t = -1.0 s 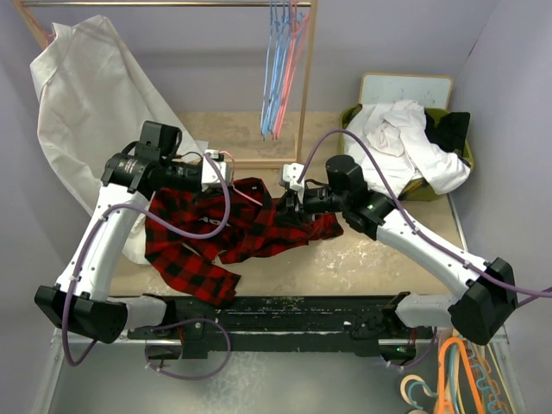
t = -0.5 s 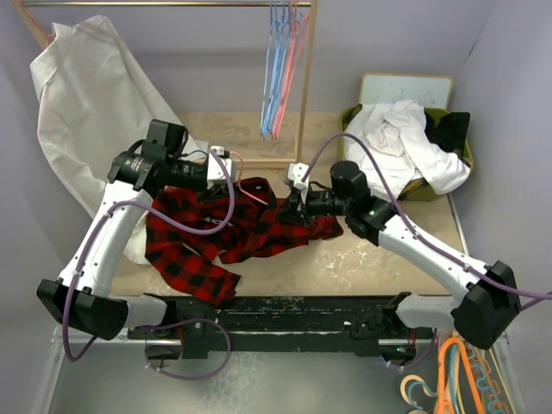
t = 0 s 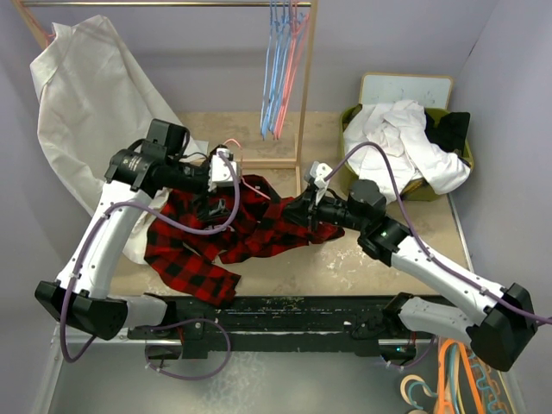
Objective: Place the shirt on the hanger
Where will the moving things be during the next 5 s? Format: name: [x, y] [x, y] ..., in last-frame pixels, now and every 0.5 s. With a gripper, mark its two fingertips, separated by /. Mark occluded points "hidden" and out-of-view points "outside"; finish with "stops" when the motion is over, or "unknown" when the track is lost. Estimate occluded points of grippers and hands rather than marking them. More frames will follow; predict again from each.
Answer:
red and black plaid shirt: [227, 235] [227, 240] [227, 242] [228, 236] [223, 220] [217, 174] [231, 144] [234, 142] [235, 140] [236, 138] [237, 144]
pink wire hanger: [239, 185] [238, 197] [236, 205] [247, 184] [207, 156] [198, 82] [218, 38] [223, 33] [227, 29] [233, 25] [231, 34]
robot's left gripper: [233, 177]/[233, 212] [221, 195]/[218, 227] [203, 213]/[194, 245] [195, 201]/[189, 234] [62, 87]/[117, 119] outside outside outside outside outside/[2, 78] outside/[11, 85]
robot's right gripper: [278, 209]/[278, 209] [280, 217]/[280, 217] [273, 222]/[273, 222] [280, 206]/[280, 206] [250, 184]/[250, 184] [227, 119]/[227, 119] [235, 78]/[235, 78] [240, 75]/[240, 75] [247, 70]/[247, 70] [248, 62]/[248, 62] [247, 79]/[247, 79]

